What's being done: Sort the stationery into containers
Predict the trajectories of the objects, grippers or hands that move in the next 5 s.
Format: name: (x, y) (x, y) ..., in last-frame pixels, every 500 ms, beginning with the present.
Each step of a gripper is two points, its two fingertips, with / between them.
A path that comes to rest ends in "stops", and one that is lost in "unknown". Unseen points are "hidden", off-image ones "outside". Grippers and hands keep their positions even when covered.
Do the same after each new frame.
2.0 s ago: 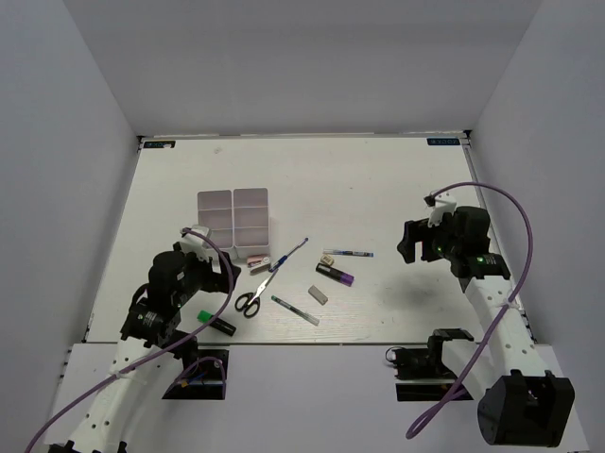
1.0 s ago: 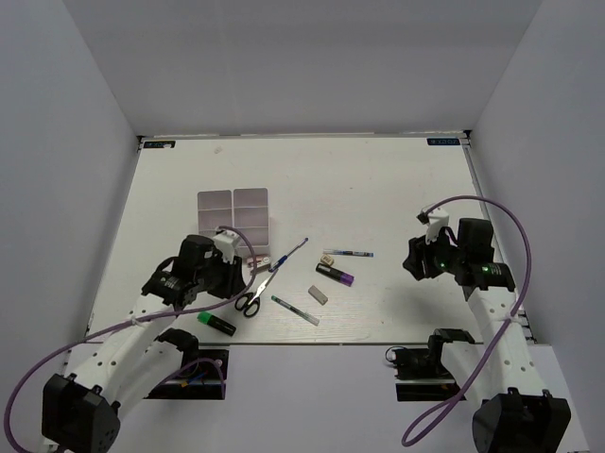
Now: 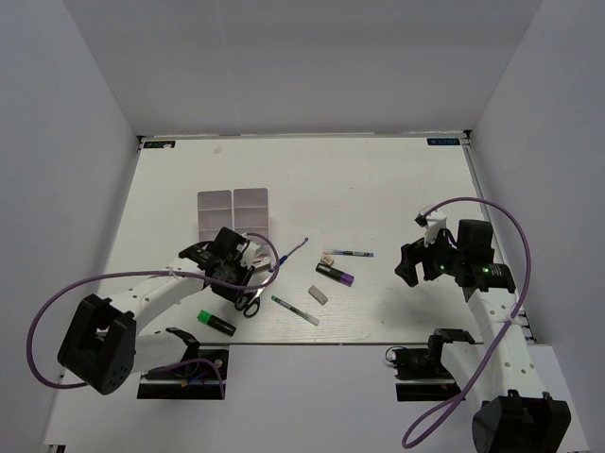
black-handled scissors: (254, 296) (252, 297) (250, 279) (237, 232) (210, 193) (196, 195) (200, 200) (201, 201) hidden hidden (221, 199)
robot's left gripper: (233, 296)/(241, 300) (237, 300)/(238, 300) (238, 290)/(238, 290) (204, 228)/(204, 228) (191, 186)/(191, 186) (177, 183)/(177, 183) (186, 192)/(186, 192) (187, 192)/(187, 192) (188, 182)/(189, 189) (218, 169)/(228, 181) (202, 306)/(221, 302)
robot's right gripper: (397, 269)/(420, 256) (397, 269)/(421, 255) (396, 269)/(420, 254) (395, 270)/(419, 255) (394, 271)/(417, 256) (394, 271)/(417, 256) (394, 270)/(417, 255) (394, 270)/(417, 255) (394, 270)/(417, 255) (402, 265)/(409, 260) (397, 267)/(403, 264)

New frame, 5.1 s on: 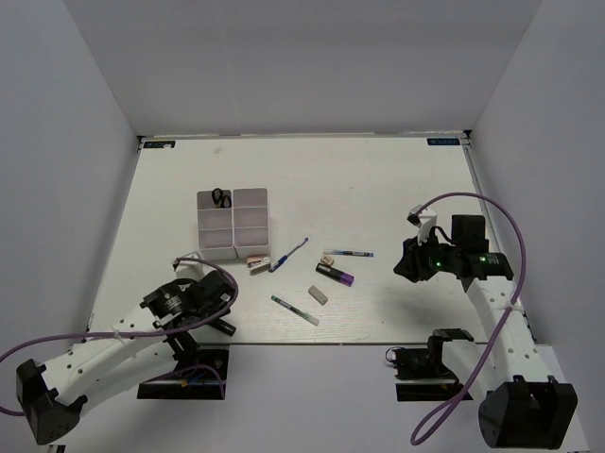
green-capped highlighter: (216, 323) (217, 323) (220, 319) hidden hidden hidden hidden hidden hidden hidden (242, 203)
robot's left gripper: (200, 315)/(221, 306) (206, 322)/(221, 306) (207, 315)/(211, 309) (226, 281)/(232, 277) (261, 187)/(270, 189) (253, 160)/(261, 162) (253, 169)/(261, 171) (252, 173)/(260, 175) (246, 174)/(263, 179) (258, 217)/(275, 221) (229, 299)/(251, 308)
robot's right gripper: (395, 269)/(402, 264) (395, 270)/(405, 263) (396, 269)/(406, 262) (397, 267)/(407, 261) (401, 263)/(401, 263) (402, 262)/(402, 262) (402, 263)/(402, 263) (399, 266)/(406, 261) (396, 268)/(408, 260) (383, 273)/(394, 262) (349, 279)/(356, 264)

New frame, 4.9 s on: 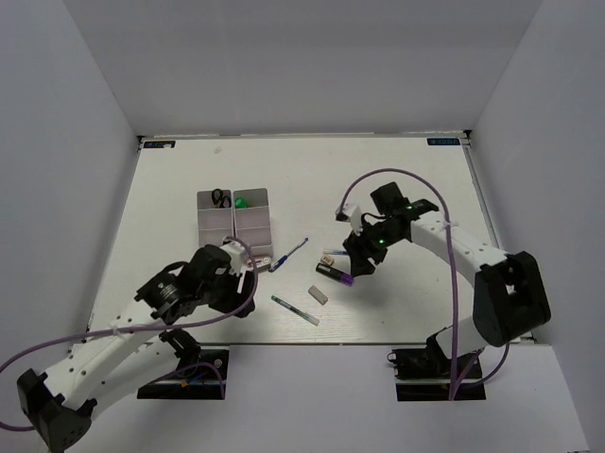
purple-capped highlighter: (335, 275) (335, 275) (335, 275) hidden hidden hidden (263, 190) (265, 191) hidden hidden hidden
robot's left gripper: (232, 298)/(254, 306) (224, 298)/(246, 306) (219, 297)/(242, 305) (215, 294)/(237, 301) (208, 291)/(227, 294) (205, 290)/(225, 294) (205, 290)/(225, 294) (205, 290)/(224, 294) (205, 290)/(224, 294) (223, 294)/(223, 294) (242, 295)/(258, 296)
robot's right gripper: (352, 274)/(360, 260) (345, 285)/(352, 268) (344, 280)/(346, 273) (357, 265)/(357, 257) (310, 193)/(308, 185) (277, 193)/(273, 186) (271, 188)/(266, 182) (273, 187)/(268, 182) (274, 193)/(264, 181) (279, 185)/(279, 185) (370, 234)/(374, 225)

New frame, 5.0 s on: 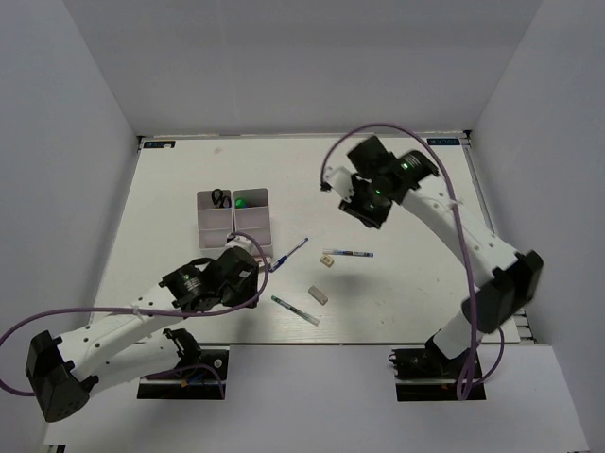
small pink stapler: (259, 264) hidden hidden hidden hidden hidden hidden hidden hidden (322, 259) (323, 257)
blue ballpoint pen: (288, 255) (288, 255) (288, 255) (288, 255) (288, 255) (289, 255) (293, 256) hidden (303, 259) stops
robot's left gripper: (242, 295)/(257, 297) (256, 282)/(279, 280) (269, 272)/(269, 272) (240, 278)/(240, 278) (239, 275)/(239, 275) (250, 269)/(250, 269) (277, 268)/(277, 268) (285, 274)/(293, 275) (274, 273)/(292, 273) (281, 265)/(299, 263) (285, 262)/(291, 261)
robot's right gripper: (367, 226)/(370, 219) (371, 274)/(384, 257) (369, 272)/(383, 258) (369, 268)/(383, 255) (371, 267)/(385, 255) (372, 268)/(386, 256) stops

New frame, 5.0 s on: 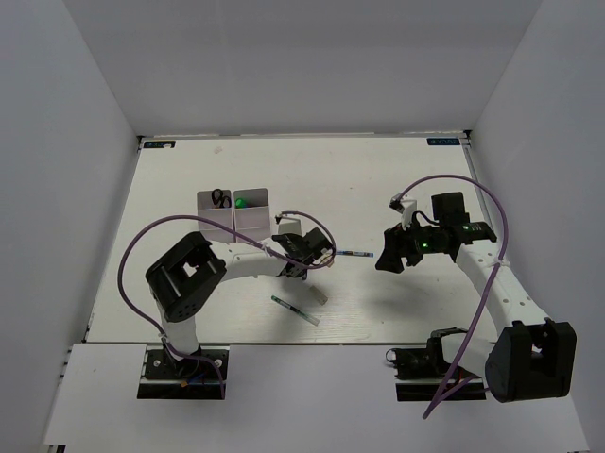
small pink stapler: (323, 257) (322, 256) (319, 256) (287, 244) (221, 233) (216, 228) (214, 222) (215, 223) (216, 226) hidden (216, 227)
robot's left gripper: (285, 262)/(291, 261) (286, 263)/(291, 263) (295, 264)/(299, 264) (259, 232)/(264, 231) (218, 236)/(222, 233) (217, 234)/(221, 231) (215, 231)/(218, 228) (213, 229)/(219, 224) (221, 224)/(221, 224) (222, 277)/(244, 278) (218, 296)/(238, 297)
robot's right gripper: (376, 265)/(390, 255) (377, 265)/(390, 255) (377, 265)/(390, 255) (377, 265)/(390, 254) (376, 265)/(389, 254) (377, 264)/(390, 254) (377, 264)/(390, 253) (378, 263)/(391, 253) (383, 260)/(388, 256) (367, 270)/(369, 251) (342, 253)/(341, 238)

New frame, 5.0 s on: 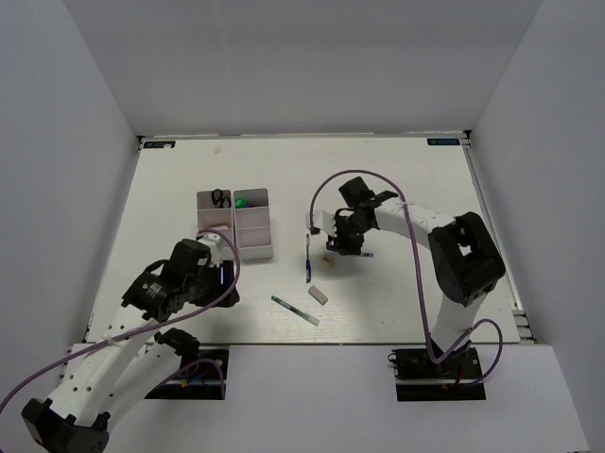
dark blue pen with clear cap: (349, 253) (349, 253) (348, 252) (277, 206) (241, 220) (241, 213) (250, 203) (245, 217) (258, 224) stops
robot's left gripper: (218, 296)/(238, 297) (216, 299)/(235, 300) (215, 302)/(233, 304) (213, 292)/(230, 293) (211, 287)/(228, 286) (209, 288)/(227, 287) (209, 289)/(226, 287) (212, 291)/(228, 289) (231, 292)/(231, 292) (219, 298)/(238, 294) (213, 307)/(232, 303)
robot's right gripper: (342, 253)/(341, 238) (335, 255)/(334, 249) (335, 256)/(335, 255) (266, 201)/(266, 200) (231, 213)/(231, 212) (233, 205)/(233, 205) (238, 196)/(238, 196) (247, 205)/(247, 195) (278, 193)/(284, 185) (314, 241)/(319, 239) (303, 237)/(310, 234)

